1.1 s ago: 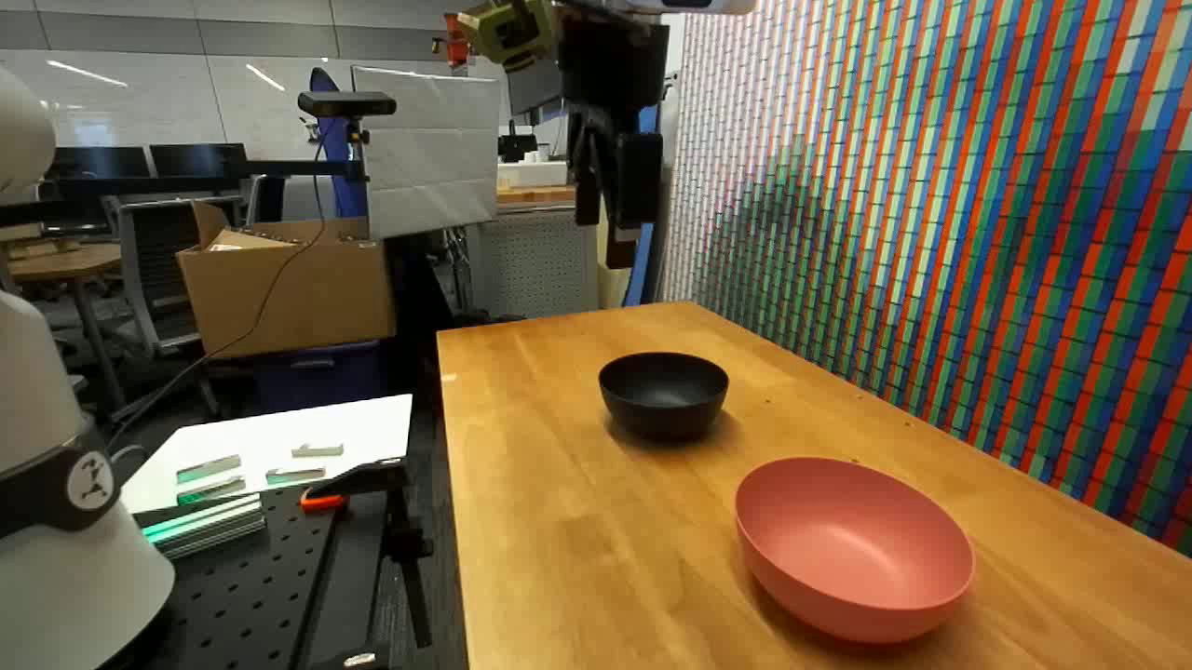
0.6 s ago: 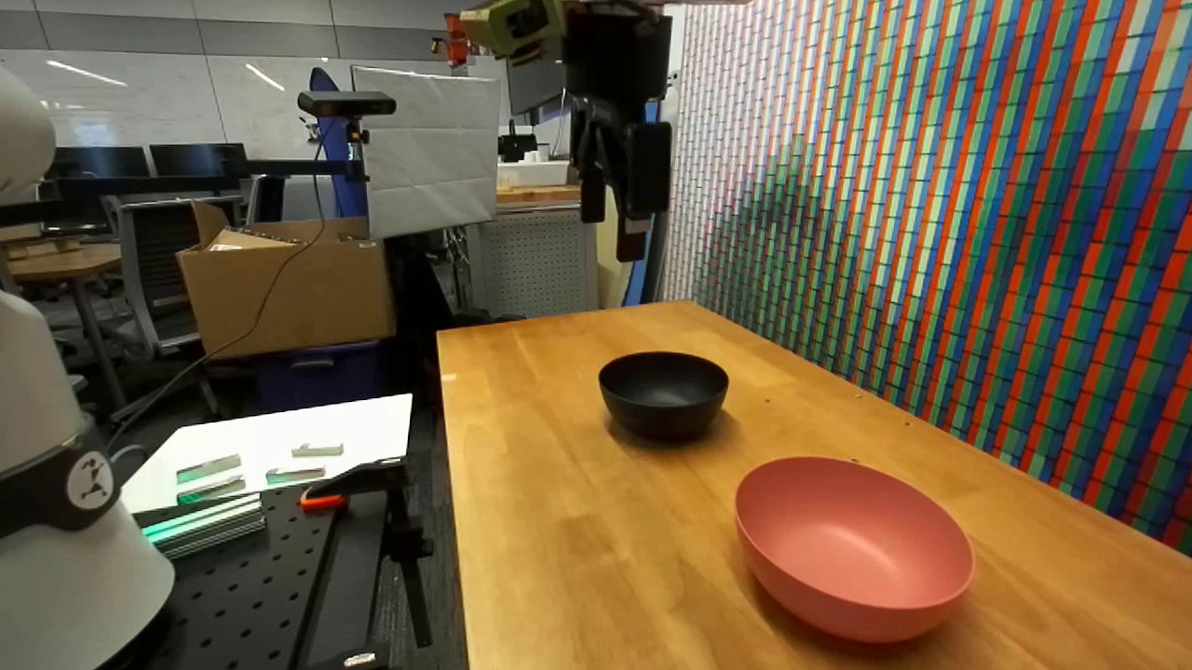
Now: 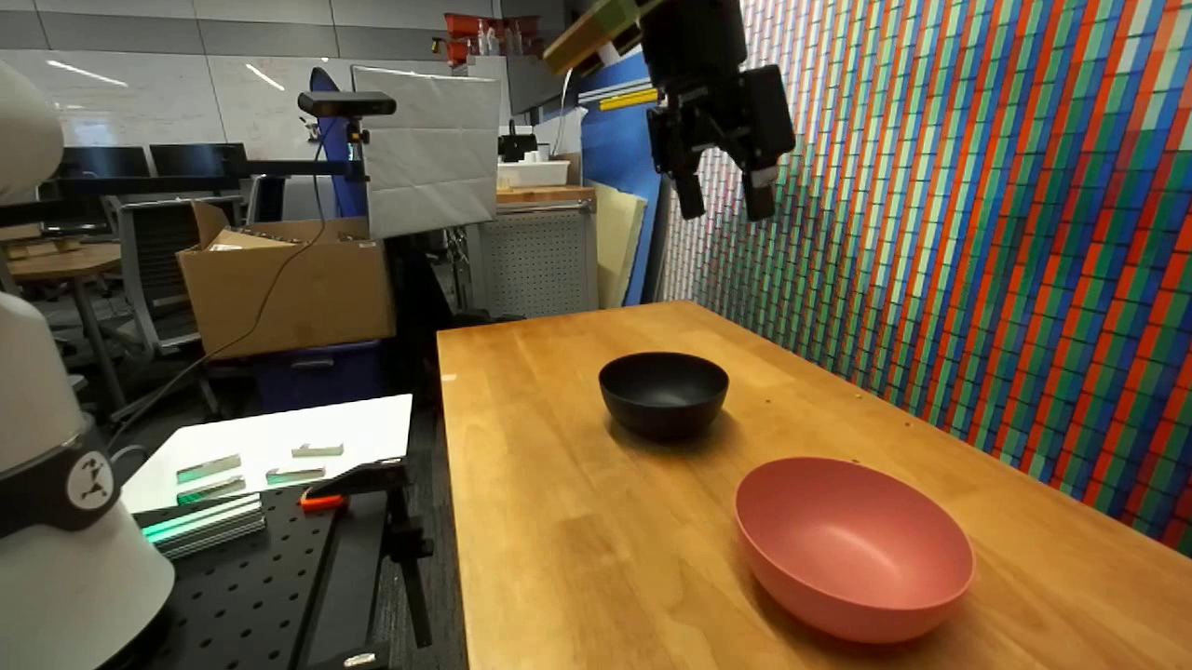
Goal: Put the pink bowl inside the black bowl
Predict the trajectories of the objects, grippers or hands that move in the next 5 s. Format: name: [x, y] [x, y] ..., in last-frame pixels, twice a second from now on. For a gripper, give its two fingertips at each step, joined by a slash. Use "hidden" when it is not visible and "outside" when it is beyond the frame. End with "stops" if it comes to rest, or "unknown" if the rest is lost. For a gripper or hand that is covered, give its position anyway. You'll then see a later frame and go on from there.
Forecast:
pink bowl: [855, 549] [855, 549] [855, 549] [855, 549] [847, 543] [810, 491] [733, 387] [682, 344] [667, 358] [665, 375] [666, 383]
gripper: [757, 217]/[694, 218] [784, 355]/[724, 333] [785, 493]/[729, 449] [793, 532]/[752, 495] [774, 497]/[766, 491] [763, 460]/[760, 457] [689, 341]/[687, 340] [641, 309]/[639, 308] [627, 334]/[625, 333] [632, 364]/[618, 358] [651, 364]/[615, 347]

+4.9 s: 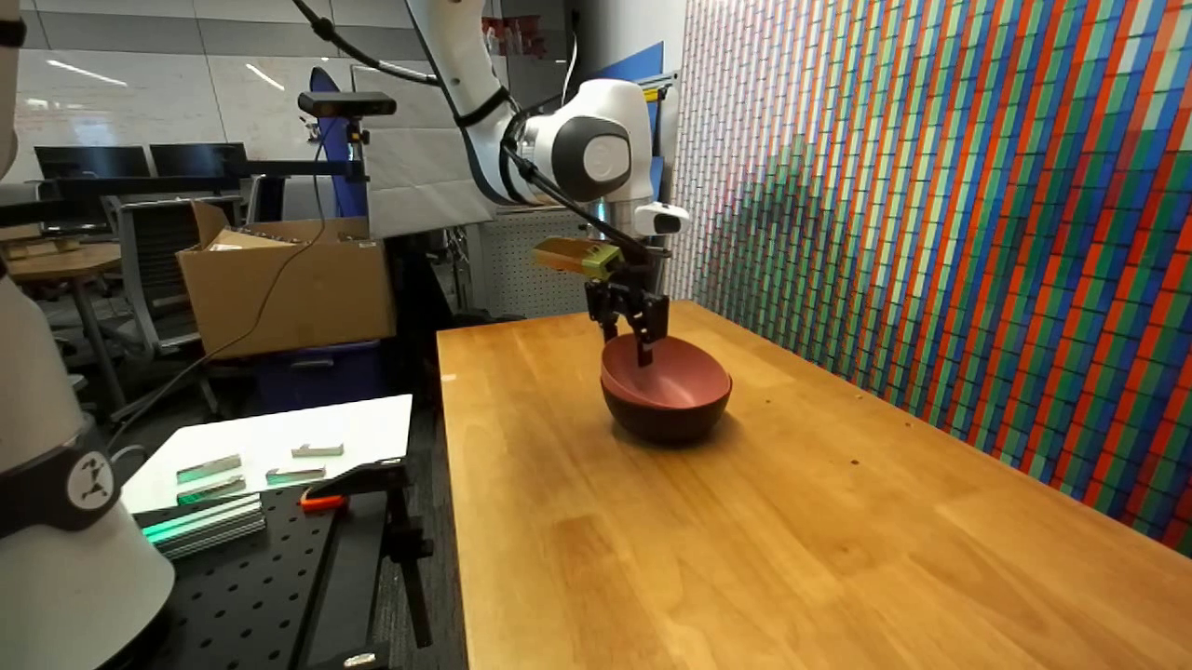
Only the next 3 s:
gripper: [645, 364]/[613, 351] [675, 338]/[640, 312] [673, 244]/[636, 222] [673, 187]/[629, 180] [685, 174]/[637, 174] stops

